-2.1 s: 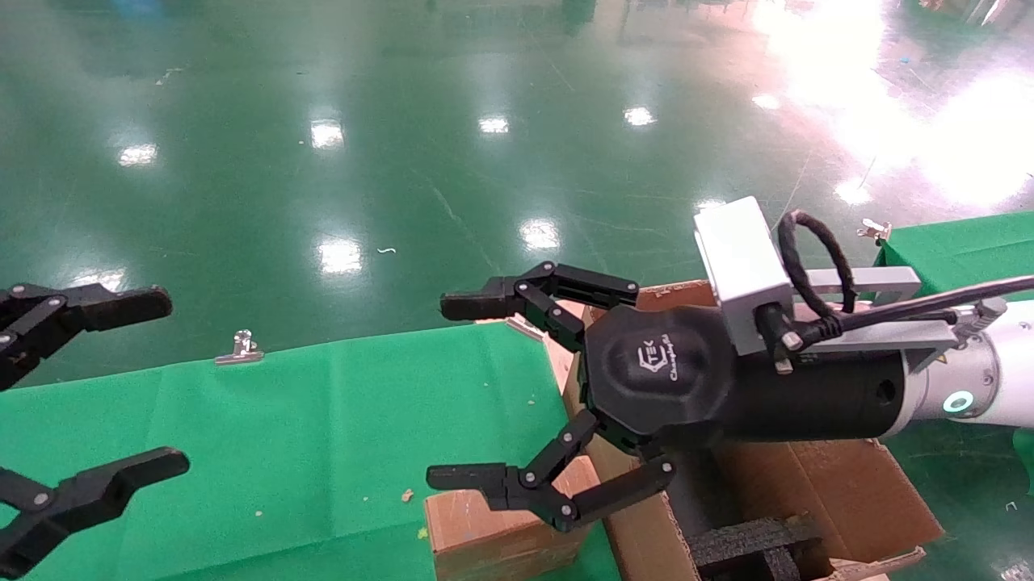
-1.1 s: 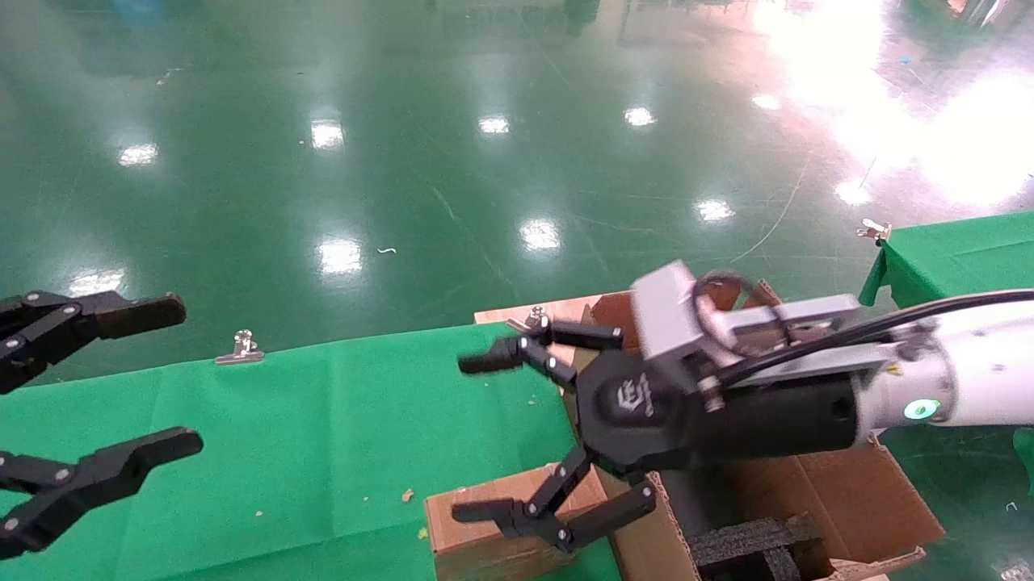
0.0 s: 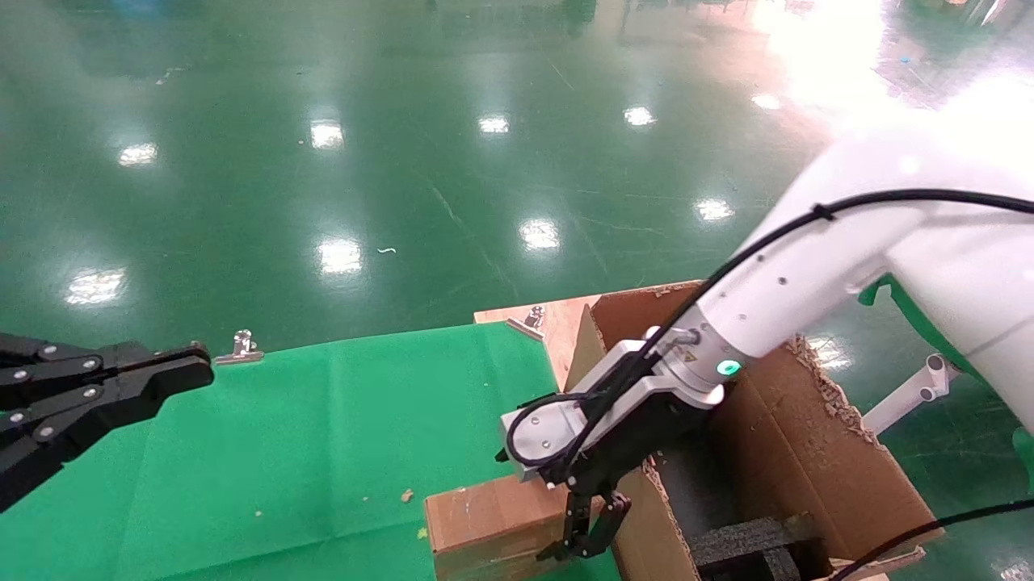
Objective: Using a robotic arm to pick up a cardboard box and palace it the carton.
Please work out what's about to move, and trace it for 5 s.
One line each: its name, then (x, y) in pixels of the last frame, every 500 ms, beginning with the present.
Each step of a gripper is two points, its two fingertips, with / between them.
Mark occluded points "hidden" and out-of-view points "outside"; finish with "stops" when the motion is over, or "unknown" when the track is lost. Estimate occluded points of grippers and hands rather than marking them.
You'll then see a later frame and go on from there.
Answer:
small brown cardboard box: (511, 525) (511, 525) (511, 525) (515, 526) (520, 507) (532, 385) (601, 286) (747, 331) (812, 400) (819, 412) (815, 412)
robot's left gripper: (123, 382)/(119, 362) (123, 381)/(120, 363) (120, 405)/(110, 344) (104, 440)/(86, 322) (92, 457)/(72, 314) stops
robot's right gripper: (533, 543)/(503, 464) (539, 538)/(503, 465) (535, 536)/(503, 470) (525, 526)/(505, 485) (517, 486)/(507, 466) (531, 353)/(523, 337) (630, 274)/(624, 257) (779, 320)/(775, 304) (825, 380)/(826, 367) (836, 388)/(843, 379) (833, 390)/(840, 383)

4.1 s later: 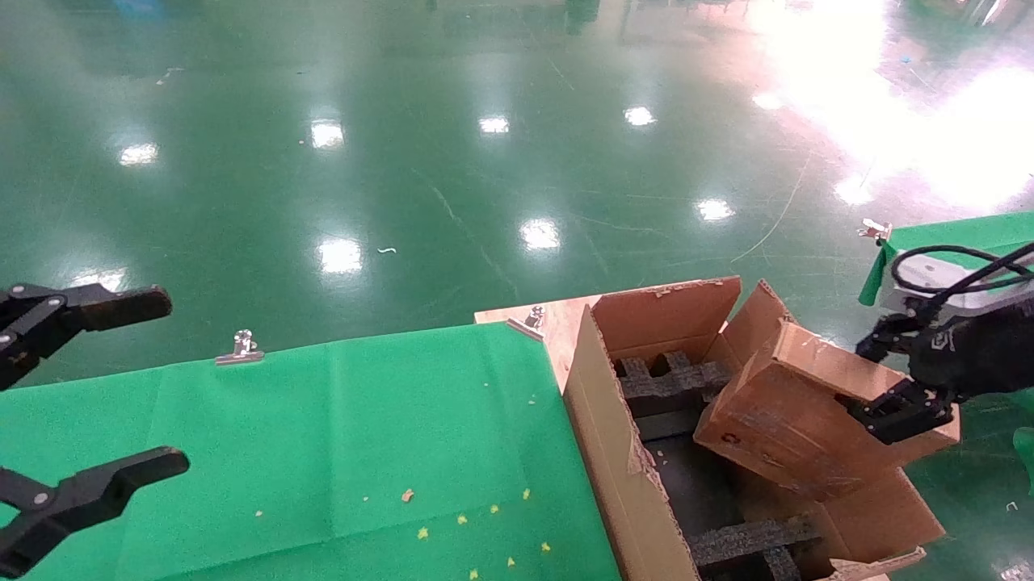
small brown cardboard box: (822, 413) (818, 412) (814, 412) (811, 397) (810, 412) (795, 419) (780, 427) (772, 444) (768, 453) (759, 457) (745, 464)
robot's right gripper: (829, 385)/(831, 372) (836, 388)/(843, 380) (831, 389)/(839, 382) (825, 373)/(834, 370) (819, 386)/(829, 384) (799, 392)/(809, 390) (780, 402)/(791, 400) (770, 427)/(779, 424) (764, 436)/(774, 433) (761, 436)/(773, 433) (754, 423)/(780, 415)

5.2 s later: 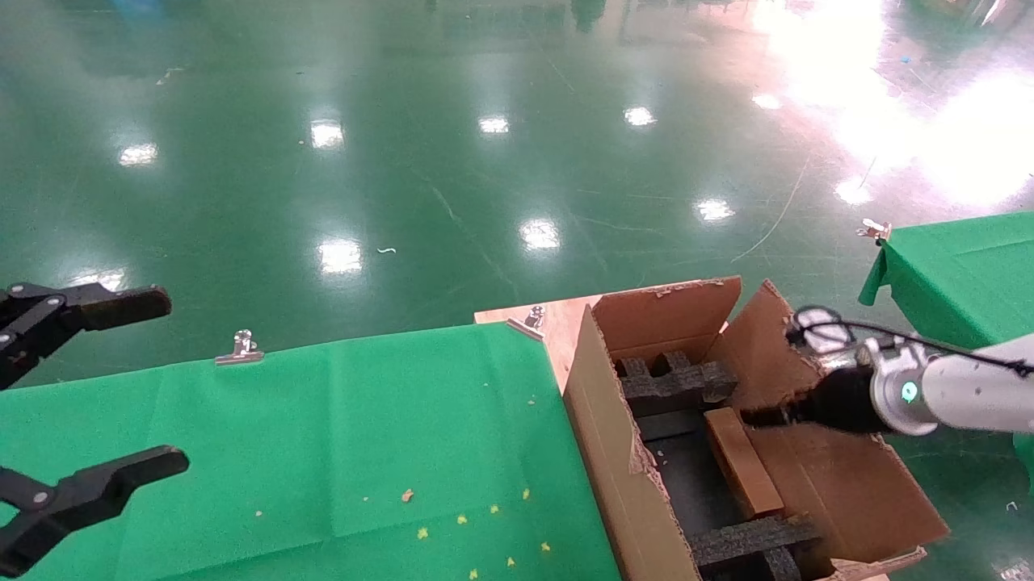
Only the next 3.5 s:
robot's right gripper: (743, 396)/(777, 384) (639, 332)/(680, 301) (554, 350)/(590, 305) (530, 356)/(565, 306) (472, 375)/(501, 308) (435, 399)/(457, 310) (433, 426)/(445, 310) (456, 448)/(461, 312)

